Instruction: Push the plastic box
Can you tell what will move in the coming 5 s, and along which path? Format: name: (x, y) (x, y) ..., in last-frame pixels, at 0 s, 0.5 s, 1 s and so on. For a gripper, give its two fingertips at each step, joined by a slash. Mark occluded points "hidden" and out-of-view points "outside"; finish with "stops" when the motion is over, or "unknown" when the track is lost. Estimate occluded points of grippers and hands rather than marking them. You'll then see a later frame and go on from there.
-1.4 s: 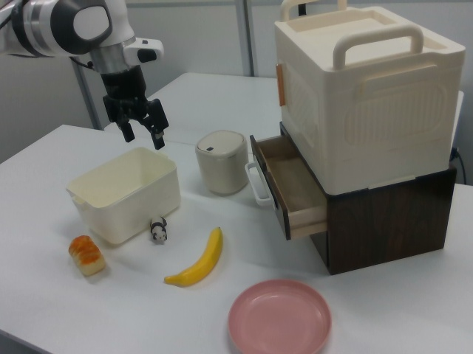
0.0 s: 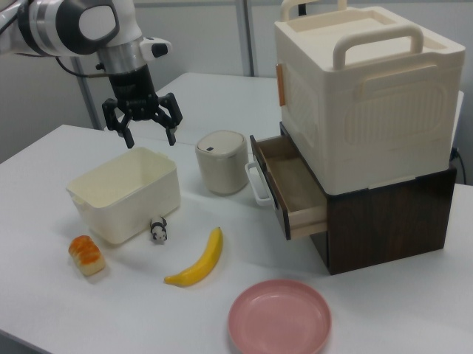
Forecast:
cream plastic box: (125, 194) (125, 194) (125, 194) (125, 194) (124, 194) (123, 192) (122, 191) (117, 185) (113, 182) (110, 179) (109, 178)
black robot gripper: (131, 148)/(172, 145) (137, 176)/(178, 162) (140, 192)/(179, 175) (142, 204)/(178, 186) (141, 211)/(175, 192) (136, 209)/(169, 189) (130, 206)/(162, 187) (128, 202)/(158, 183) (125, 198)/(155, 178) (122, 192)/(152, 172) (119, 184)/(148, 163)

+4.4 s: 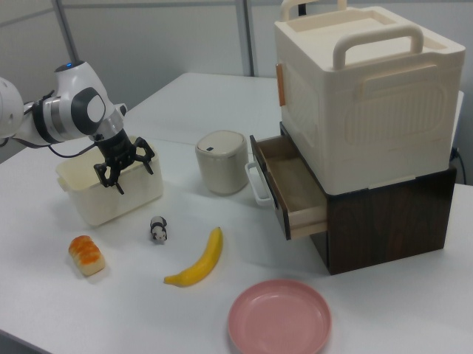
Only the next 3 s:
black robot gripper: (123, 194)/(152, 174) (119, 185)/(148, 165) (121, 177)/(152, 161) (126, 169)/(160, 161) (130, 161)/(168, 161) (137, 152)/(169, 161) (138, 150)/(167, 161)

